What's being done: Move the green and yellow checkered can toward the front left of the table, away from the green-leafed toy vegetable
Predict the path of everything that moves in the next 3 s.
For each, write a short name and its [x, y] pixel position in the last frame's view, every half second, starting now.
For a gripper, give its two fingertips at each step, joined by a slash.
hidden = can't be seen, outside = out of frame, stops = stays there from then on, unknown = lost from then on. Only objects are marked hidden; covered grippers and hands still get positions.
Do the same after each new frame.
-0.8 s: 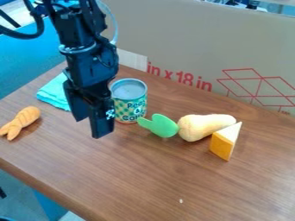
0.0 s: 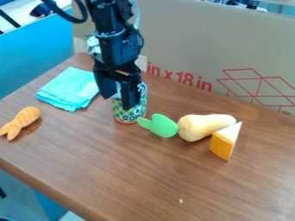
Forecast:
green and yellow checkered can: [129, 101] [129, 101] [129, 101] [129, 101] [117, 113] [104, 125] [104, 125]
black robot gripper: [110, 96]/[130, 107] [122, 87]/[142, 99] [126, 87]/[146, 100] [130, 88]/[150, 102] [112, 103]/[133, 119] [88, 117]/[110, 135] [57, 111]/[81, 130]

